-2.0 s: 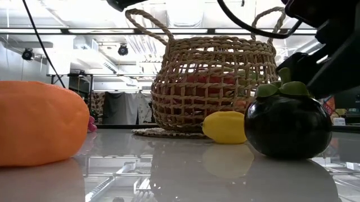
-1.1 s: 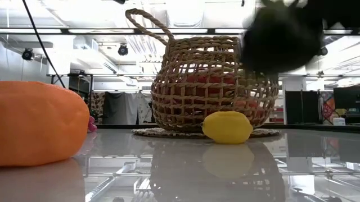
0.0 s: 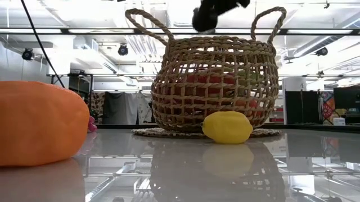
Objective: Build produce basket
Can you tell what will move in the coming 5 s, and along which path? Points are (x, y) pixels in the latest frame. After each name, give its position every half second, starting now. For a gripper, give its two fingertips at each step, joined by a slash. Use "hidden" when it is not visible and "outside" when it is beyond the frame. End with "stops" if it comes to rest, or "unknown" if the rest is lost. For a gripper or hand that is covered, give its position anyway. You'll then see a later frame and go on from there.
dark purple mangosteen: (205, 20) (200, 56) (197, 75) hidden hidden hidden hidden hidden hidden hidden hidden
yellow lemon: (227, 127) (227, 127) (227, 127) (227, 127) (227, 127) (227, 127) (227, 127) (227, 127) (227, 127) (221, 103) (209, 44)
robot's right gripper: (201, 16)/(209, 21) (197, 64)/(205, 64) (190, 86)/(200, 83) (191, 57)/(202, 58) outside (255, 44)/(245, 52) (238, 102)/(231, 98) (222, 119)/(220, 114) (223, 122)/(221, 120) (223, 117)/(222, 117) outside/(198, 10)

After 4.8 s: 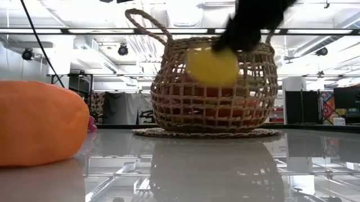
yellow lemon: (213, 67) (203, 9) hidden hidden hidden hidden hidden hidden hidden hidden hidden
orange tangerine: (35, 123) (35, 123) (35, 123) (35, 123) (35, 123) (35, 123) (35, 123) (35, 123) (35, 123) (35, 123) (49, 123)
robot's right gripper: (212, 61)/(211, 66) (201, 4)/(203, 6) (202, 44)/(208, 44) (199, 49)/(211, 50) (200, 5)/(209, 11) outside outside outside outside outside (51, 52)/(94, 75)

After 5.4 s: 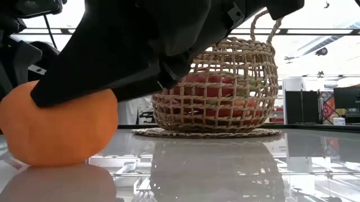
orange tangerine: (58, 122) (67, 114) hidden (202, 24) (201, 53) hidden hidden hidden hidden hidden hidden
robot's left gripper: (12, 118)/(12, 118) (13, 101)/(12, 101) outside outside outside outside outside outside outside (121, 16)/(121, 16) (88, 95)/(88, 95)
robot's right gripper: (44, 95)/(88, 103) (60, 89)/(87, 97) outside/(167, 2) (195, 1)/(204, 10) (197, 61)/(208, 63) (187, 85)/(199, 83) (186, 82)/(200, 80) (188, 34)/(199, 40) outside/(217, 7) (250, 6)/(233, 20) outside

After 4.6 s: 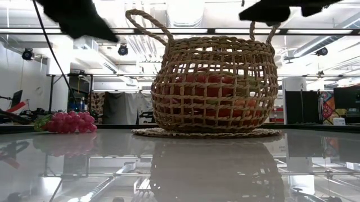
bunch of red grapes: (67, 122) (67, 122) (67, 122) (67, 122) (67, 122) (68, 122) (70, 122) (78, 110) (111, 51) hidden (217, 10)
robot's left gripper: (118, 36)/(118, 36) (81, 99)/(81, 99) (79, 102)/(80, 102) (56, 97)/(55, 102) (72, 83)/(74, 85) (71, 103)/(75, 106) (70, 116)/(71, 119) (80, 105)/(80, 105) (105, 51)/(105, 51) outside outside
robot's right gripper: (259, 5)/(238, 20) outside outside/(259, 2) outside/(259, 3) outside/(260, 5) outside/(260, 5) outside/(260, 6) outside/(260, 6) outside/(262, 11) outside/(271, 5) outside

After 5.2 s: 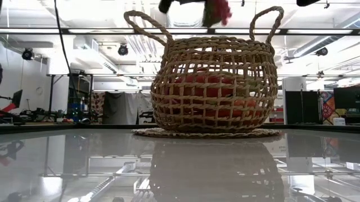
bunch of red grapes: (217, 10) (224, 40) hidden hidden hidden hidden hidden hidden hidden hidden hidden
robot's left gripper: outside (219, 28)/(219, 28) (220, 35)/(227, 32) outside outside outside (84, 17)/(84, 17) (85, 27)/(85, 27) (86, 29)/(86, 29) stops
robot's right gripper: outside outside outside outside outside outside outside outside (286, 5)/(281, 17) (283, 8)/(279, 24) (283, 9)/(279, 24)

